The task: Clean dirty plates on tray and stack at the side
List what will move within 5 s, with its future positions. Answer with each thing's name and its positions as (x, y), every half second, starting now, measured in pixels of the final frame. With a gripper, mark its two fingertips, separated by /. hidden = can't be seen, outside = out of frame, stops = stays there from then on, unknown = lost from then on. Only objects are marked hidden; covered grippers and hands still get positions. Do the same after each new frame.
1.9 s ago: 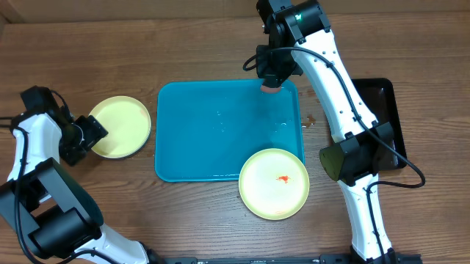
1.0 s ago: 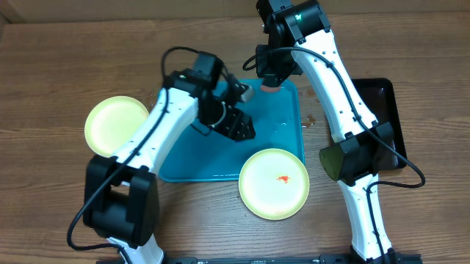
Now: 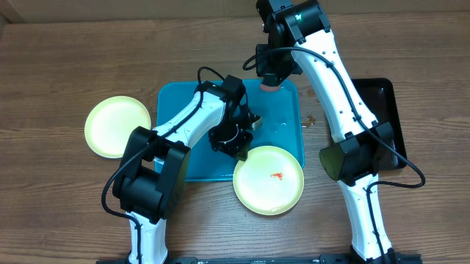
yellow plate with red stain: (268, 180) (255, 150) (248, 139) (248, 139) (248, 139) (249, 139) (253, 138) (252, 136) (242, 133) (236, 132) (234, 131)
red and dark green sponge: (270, 81) (270, 81) (270, 81) (270, 81) (269, 80) (270, 81) (271, 82) (270, 84) (268, 89) (265, 94) (260, 99)
robot's left gripper: (241, 158)/(244, 159) (225, 139)/(225, 139) (199, 90)/(226, 95) (171, 107)/(200, 103) (187, 149)/(217, 137) (214, 159)/(229, 150) (229, 157)/(230, 157) (215, 134)/(215, 134) (199, 133)/(210, 133) (201, 133)/(210, 131) (205, 135)/(205, 135)
robot's right gripper: (270, 79)/(270, 79) (270, 79)/(270, 79) (269, 79)/(270, 79) (269, 78)/(270, 78) (269, 78)/(269, 78) (269, 78)/(270, 78) (270, 79)/(270, 79) (270, 81)/(271, 81) (267, 87)/(267, 87) (265, 94)/(265, 94) (261, 99)/(261, 99)

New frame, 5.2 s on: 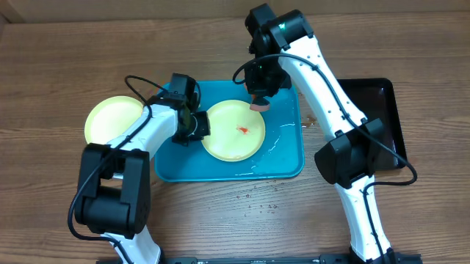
red and dark green sponge: (258, 101) (249, 120) (244, 132) (245, 133) (239, 129) (231, 131) (247, 136) (238, 142) (230, 147) (235, 134) (249, 108)
robot's right gripper: (257, 100)/(257, 100) (242, 125)/(242, 125) (236, 131)/(236, 131) (220, 150)/(220, 150) (251, 123)/(251, 123) (219, 138)/(219, 138) (249, 138)/(249, 138) (243, 120)/(243, 120) (217, 144)/(217, 144) (250, 138)/(250, 138) (244, 109)/(244, 109)

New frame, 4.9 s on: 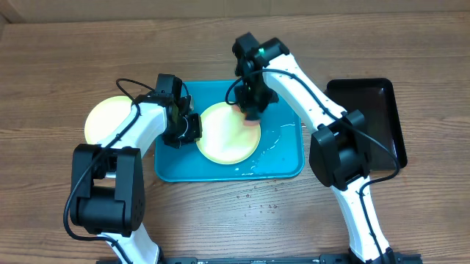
yellow plate with red stain: (228, 133) (220, 126) (212, 106) (207, 84) (195, 76) (214, 96) (188, 112) (116, 117) (111, 125) (119, 126) (117, 127)
red and dark green sponge: (248, 114) (254, 81) (279, 71) (294, 67) (295, 68) (295, 68) (295, 69) (295, 68) (295, 68) (300, 70) (330, 81)
robot's left gripper: (197, 139)/(198, 139) (188, 126)/(188, 126) (179, 105)/(180, 105) (181, 92)/(181, 92) (175, 83)/(175, 83) (191, 100)/(191, 100) (154, 114)/(154, 114) (85, 134)/(85, 134) (82, 145)/(86, 142) (89, 134)/(102, 123) (139, 91)/(160, 86)
robot's right gripper: (248, 115)/(249, 115) (260, 85)/(260, 85) (294, 72)/(294, 72) (295, 72)/(295, 72) (296, 73)/(296, 73) (296, 73)/(296, 73) (296, 75)/(296, 75) (296, 74)/(296, 74) (296, 73)/(296, 73) (297, 74)/(297, 74) (334, 76)/(334, 76)

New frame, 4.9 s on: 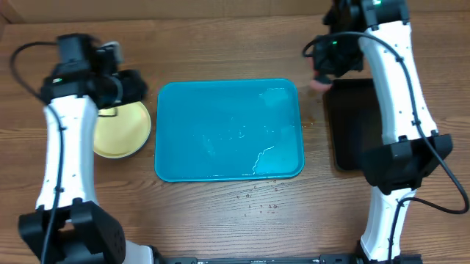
red and dark green sponge: (321, 76) (369, 100) (362, 119) (360, 124) stops
robot's left gripper: (125, 93)/(146, 87) (160, 84)/(185, 83) (160, 84)/(185, 83) (155, 84)/(190, 84) stops
robot's right gripper: (322, 76)/(322, 76) (369, 101)/(369, 101) (363, 119)/(363, 119) (350, 129)/(364, 129) (356, 77)/(397, 78) (388, 69)/(438, 78) (392, 54)/(444, 63) (380, 64)/(433, 64) (347, 129)/(390, 122) (342, 146)/(381, 143) (334, 153)/(371, 148)

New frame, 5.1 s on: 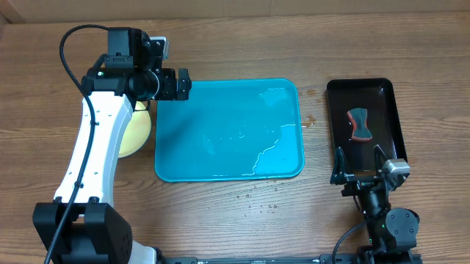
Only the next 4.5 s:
robot's left gripper: (155, 85)/(189, 84) (155, 85)/(189, 84) (135, 75)/(175, 76) (130, 121)/(172, 126) (136, 149)/(176, 156) stops

